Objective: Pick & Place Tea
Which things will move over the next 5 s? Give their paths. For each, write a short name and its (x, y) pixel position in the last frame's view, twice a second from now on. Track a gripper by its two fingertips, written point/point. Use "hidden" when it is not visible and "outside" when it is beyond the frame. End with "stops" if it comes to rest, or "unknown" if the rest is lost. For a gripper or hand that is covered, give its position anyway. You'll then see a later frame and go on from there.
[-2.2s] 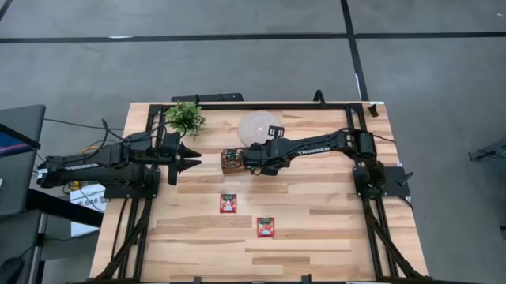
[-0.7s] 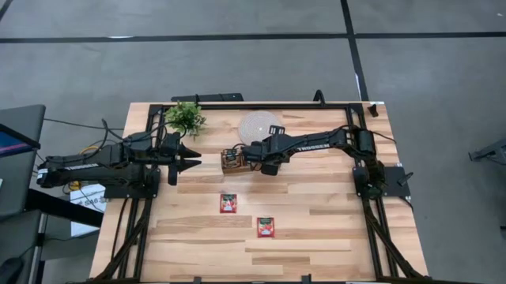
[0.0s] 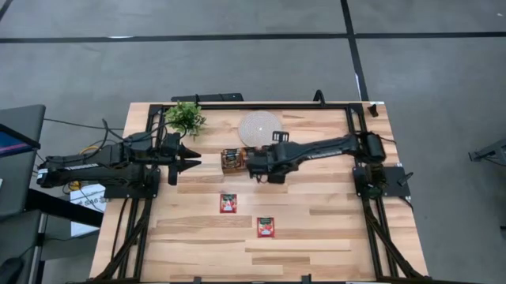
robot's right gripper: (276, 153)/(277, 149) (267, 205)/(267, 200) (265, 219)/(265, 211) (264, 223)/(265, 215) (267, 224)/(267, 216) (268, 220)/(268, 218) (269, 201)/(269, 201) (271, 162)/(271, 162) (270, 151)/(270, 151) stops

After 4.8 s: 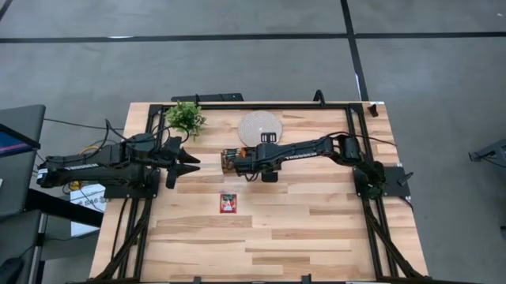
robot's left gripper: (201, 162)/(200, 168) (201, 162)/(200, 168) (201, 162)/(200, 168) (201, 162)/(200, 168) (201, 162)/(200, 168) (201, 163)/(200, 169) (212, 177)/(210, 183) (222, 193)/(223, 199) (227, 186)/(228, 192) (227, 192)/(229, 198) (225, 192)/(228, 197)
robot's right gripper: (271, 152)/(271, 152) (271, 151)/(271, 151) (271, 151)/(271, 151) (271, 152)/(271, 150) (271, 146)/(272, 138) (285, 143)/(291, 133) (307, 152)/(315, 144) (310, 163)/(315, 156) (310, 167)/(315, 159) stops

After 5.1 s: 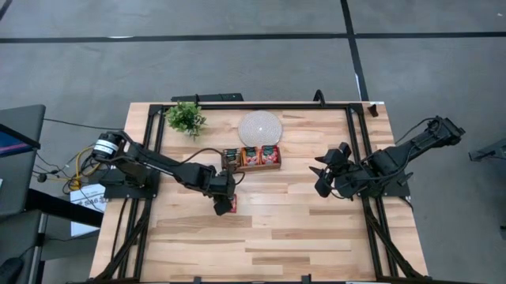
red tea bag: (229, 204) (229, 204) (229, 202) (229, 210) (231, 214) (237, 207) (246, 192) (262, 182) (270, 177) (271, 175) (272, 173)
robot's left gripper: (224, 191)/(226, 197) (222, 191)/(224, 197) (222, 193)/(223, 197) (222, 202)/(222, 202) (225, 203)/(225, 203) (234, 198)/(234, 198) (240, 188)/(240, 188) (258, 175)/(258, 175) (265, 170)/(265, 170) (268, 169)/(268, 169) (269, 167)/(269, 167)
robot's right gripper: (310, 167)/(315, 159) (310, 167)/(315, 159) (310, 167)/(314, 160) (310, 167)/(314, 160) (310, 167)/(314, 160) (309, 167)/(314, 160) (302, 164)/(306, 157) (281, 179)/(283, 170) (279, 177)/(281, 163) (279, 176)/(281, 163) (279, 172)/(280, 167)

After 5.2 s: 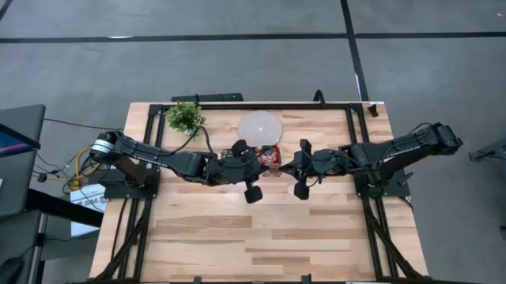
red tea bag: (272, 172) (272, 171) (275, 165) (273, 161) (271, 158) stops
robot's left gripper: (269, 167)/(269, 167) (269, 166)/(269, 166) (267, 159)/(268, 165) (235, 160)/(238, 167) (223, 169)/(226, 175) (214, 165)/(218, 171) (208, 162)/(212, 167) stops
robot's right gripper: (279, 170)/(279, 169) (279, 168)/(279, 168) (281, 165)/(281, 165) (279, 154)/(279, 154) (270, 152)/(270, 152) (271, 150)/(271, 150) (273, 148)/(273, 148) (272, 151)/(272, 151) stops

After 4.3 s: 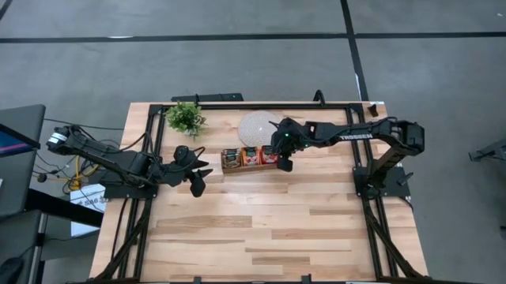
robot's left gripper: (210, 164)/(213, 170) (210, 164)/(213, 170) (210, 164)/(213, 170) (210, 164)/(213, 170) (210, 164)/(213, 170) (210, 165)/(214, 171) (212, 166)/(215, 172) (212, 167)/(215, 173) (212, 167)/(214, 173) (196, 153)/(198, 159) (192, 156)/(193, 161)
robot's right gripper: (272, 151)/(272, 151) (272, 152)/(272, 152) (273, 155)/(274, 151) (272, 150)/(272, 146) (270, 152)/(270, 150) (269, 142)/(269, 141) (268, 147)/(268, 147) (268, 143)/(268, 143) (296, 143)/(296, 143) (320, 153)/(320, 153) (330, 158)/(330, 158)

